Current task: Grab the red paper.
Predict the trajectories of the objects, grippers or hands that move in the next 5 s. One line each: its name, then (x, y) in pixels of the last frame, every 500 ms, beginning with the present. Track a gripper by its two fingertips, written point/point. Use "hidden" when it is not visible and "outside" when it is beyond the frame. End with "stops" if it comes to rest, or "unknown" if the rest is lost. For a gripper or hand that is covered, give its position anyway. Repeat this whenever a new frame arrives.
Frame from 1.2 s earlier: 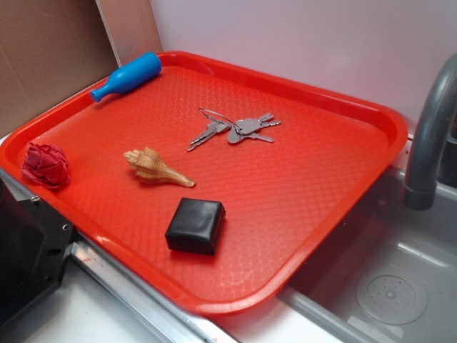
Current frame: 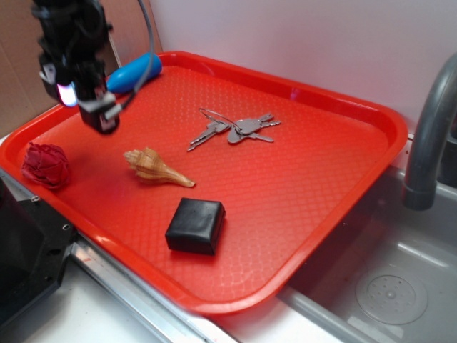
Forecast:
crumpled red paper: (46, 166) (46, 166) (46, 166) (53, 163) (59, 158) (65, 155) (74, 154) stops
robot's right gripper: (75, 105)/(107, 125) (77, 132)/(106, 154) (42, 126)/(70, 150) (28, 161)/(55, 187) (43, 169)/(69, 196) (40, 173)/(57, 190) (47, 167)/(57, 179) (71, 117)/(89, 138) (111, 116)/(108, 141) (102, 124)/(98, 153) (71, 125)/(68, 159)

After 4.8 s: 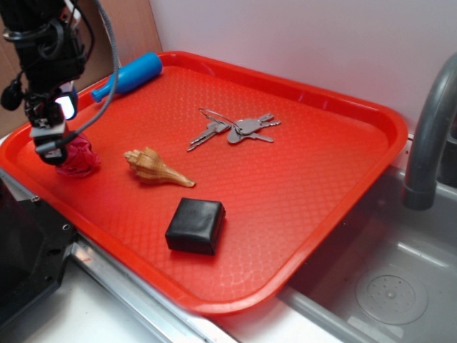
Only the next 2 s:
crumpled red paper: (74, 154) (71, 153) (76, 152) (76, 137) (129, 63)
robot's right gripper: (80, 120)/(77, 152) (67, 137)/(65, 171) (83, 163)/(83, 190) (67, 157)/(75, 177) (116, 85)/(131, 98)

